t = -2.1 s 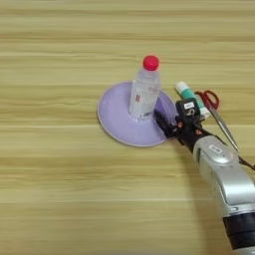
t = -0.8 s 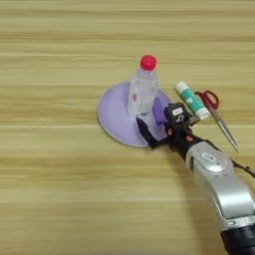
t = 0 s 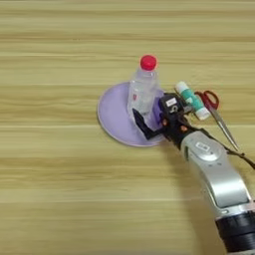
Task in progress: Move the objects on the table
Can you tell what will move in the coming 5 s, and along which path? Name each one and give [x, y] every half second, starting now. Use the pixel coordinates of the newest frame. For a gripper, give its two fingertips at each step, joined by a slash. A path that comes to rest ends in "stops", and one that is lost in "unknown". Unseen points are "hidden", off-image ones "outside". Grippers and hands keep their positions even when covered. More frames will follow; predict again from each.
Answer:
clear plastic bottle with red cap: [143, 89] [143, 89] [144, 89] [145, 88] [146, 87] [148, 84] [162, 77] [179, 75] [191, 74] [209, 73] [228, 76]
black robot gripper: [133, 108]/[165, 93] [126, 104]/[157, 89] [126, 99]/[156, 87] [126, 95]/[156, 84] [127, 91]/[155, 82] [131, 88]/[156, 80] [144, 79]/[169, 73] [160, 77]/[186, 71] [172, 75]/[198, 70] [189, 74]/[216, 70] [209, 75]/[235, 72]

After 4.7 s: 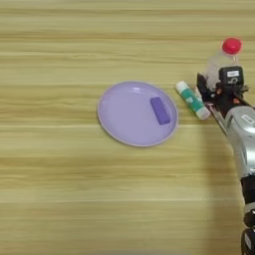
clear plastic bottle with red cap: [218, 73] [235, 77] [249, 82] [251, 90] stops
black robot gripper: [198, 73]/[225, 70] [217, 76]/[242, 73] [232, 80]/[253, 78] [234, 87]/[253, 85] [233, 86]/[253, 84] [231, 85]/[253, 83] [228, 84]/[253, 83] [226, 85]/[253, 84] [226, 96]/[253, 94] [226, 106]/[253, 104] [218, 111]/[253, 107]

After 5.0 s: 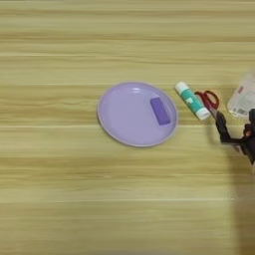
green and white glue stick: [192, 100] [192, 100] [192, 100] [192, 100] [192, 100] [192, 100] [192, 100] [192, 100] [193, 100] [194, 97] [188, 91]
black robot gripper: [218, 111]/[253, 107] [204, 116]/[241, 110] [195, 118]/[232, 110] [190, 116]/[226, 106] [188, 114]/[222, 104] [186, 113]/[219, 102] [186, 111]/[215, 101] [188, 110]/[210, 102] [190, 109]/[207, 103] [192, 107]/[206, 101] [185, 102]/[200, 97]

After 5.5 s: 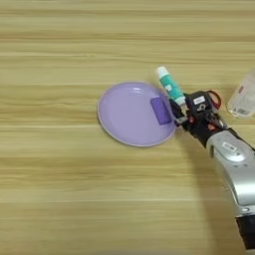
green and white glue stick: [172, 87] [156, 94] [146, 100] [143, 103] [141, 106] [142, 106] [142, 106] [142, 106] [142, 106] [142, 106] [144, 104]
black robot gripper: [169, 99]/[184, 93] [155, 106]/[170, 100] [144, 111]/[160, 104] [140, 115]/[158, 107] [135, 118]/[158, 108] [132, 119]/[161, 103] [132, 116]/[164, 98] [132, 112]/[162, 92] [126, 106]/[155, 85] [101, 115]/[124, 88] [85, 121]/[102, 91]

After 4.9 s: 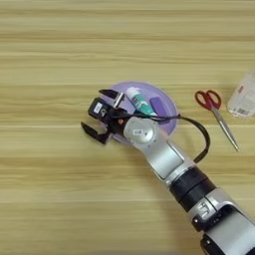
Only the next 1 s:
green and white glue stick: [142, 106] [149, 98] [150, 96]
purple rectangular eraser: [160, 111] [165, 101] [165, 98]
round lavender plate: [138, 113] [145, 107] [147, 104]
black robot gripper: [81, 122]/[99, 91] [98, 118]/[115, 88] [104, 119]/[122, 90]

